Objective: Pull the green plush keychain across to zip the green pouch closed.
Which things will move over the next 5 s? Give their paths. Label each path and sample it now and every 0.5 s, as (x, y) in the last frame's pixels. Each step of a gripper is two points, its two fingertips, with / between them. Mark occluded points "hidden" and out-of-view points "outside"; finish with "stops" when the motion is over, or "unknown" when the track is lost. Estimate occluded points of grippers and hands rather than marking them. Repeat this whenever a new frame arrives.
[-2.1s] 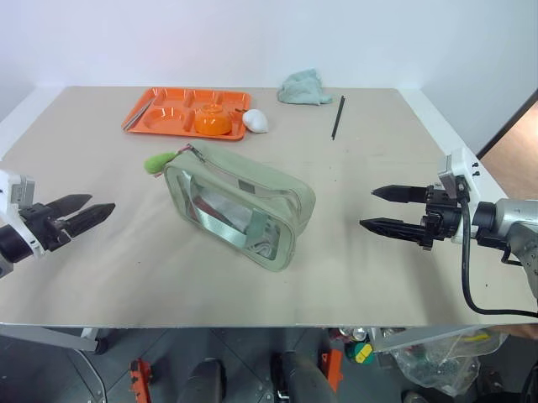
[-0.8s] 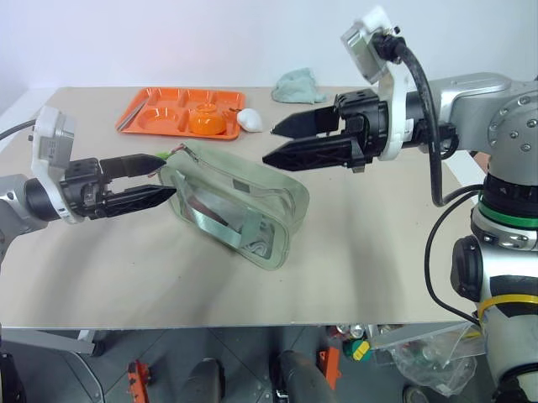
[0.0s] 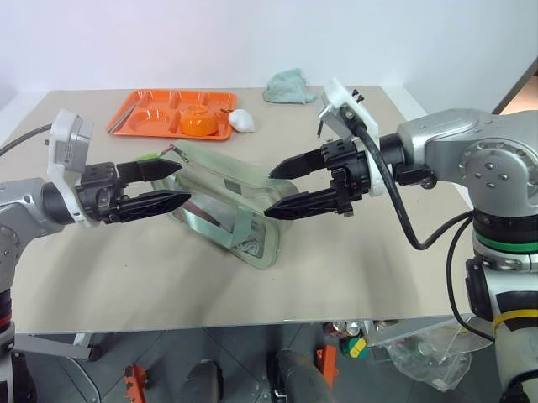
green zippered pouch: (229, 203) (229, 203) (228, 205) (226, 206) (231, 191) (232, 197) (235, 197) (233, 197) (233, 199) stops
green plush keychain: (148, 163) (148, 163) (146, 166) (140, 177) (153, 166) (153, 171) stops
left gripper: (182, 166)/(192, 195) (182, 166)/(192, 194) (177, 166)/(188, 194) (160, 155)/(172, 179) (132, 139)/(143, 156) (126, 148)/(138, 162) (134, 152)/(146, 165) (162, 158)/(173, 177) (162, 142)/(172, 159) (135, 127)/(148, 135) (115, 171)/(134, 175)
right gripper: (268, 175)/(263, 213) (256, 199)/(249, 241) (252, 199)/(247, 220) (266, 197)/(262, 209) (277, 159)/(274, 172) (275, 175)/(277, 198) (310, 118)/(314, 156) (316, 165)/(314, 200) (302, 178)/(297, 203) (300, 188)/(292, 200) (297, 192)/(290, 203)

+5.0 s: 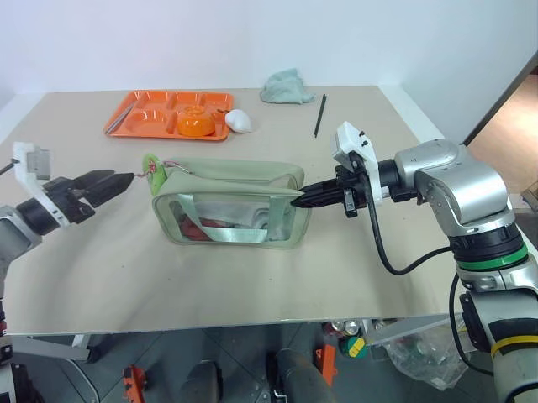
green plush keychain: (154, 173) (154, 174) (155, 169) (164, 154) (218, 157) (214, 170) (210, 169) (205, 169) stops
left gripper: (115, 171)/(134, 175) (144, 175)/(154, 179) (149, 172)/(153, 176) (158, 150)/(162, 154) (211, 140)/(218, 150) (203, 138)/(222, 165) (177, 160)/(194, 184) (150, 181)/(166, 202) (157, 188)/(169, 204) (161, 195)/(169, 205) (165, 202)/(168, 206)
right gripper: (297, 192)/(290, 203) (296, 195)/(289, 206) (297, 195)/(290, 206) (296, 194)/(289, 205) (295, 193)/(288, 204) (295, 193)/(288, 203) (293, 193)/(286, 204) (292, 193)/(284, 204) (301, 179)/(294, 199) (313, 162)/(307, 192) (324, 145)/(320, 186)

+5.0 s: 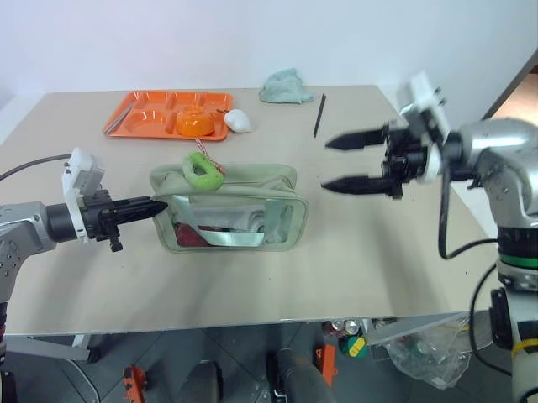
green zippered pouch: (230, 207) (231, 207) (233, 207) (235, 207) stops
green plush keychain: (203, 170) (204, 170) (206, 170) (208, 170) (205, 167) (202, 165) (246, 149) (310, 140) (335, 186) hidden (322, 207)
left gripper: (165, 202)/(168, 206) (166, 202)/(170, 205) (168, 201)/(171, 204) (170, 200)/(173, 203) (170, 200)/(173, 203) (170, 200)/(173, 203) (171, 199)/(174, 202) (172, 199)/(176, 202) (176, 201)/(179, 204) (175, 200)/(178, 203) (163, 193)/(173, 203)
right gripper: (324, 145)/(320, 186) (285, 126)/(280, 171) (245, 142)/(240, 187) (205, 157)/(200, 203) (207, 159)/(202, 189) (208, 166)/(204, 177) (255, 150)/(250, 161) (321, 140)/(319, 151) (341, 190)/(340, 196) (314, 216)/(313, 222) (331, 177)/(328, 209)

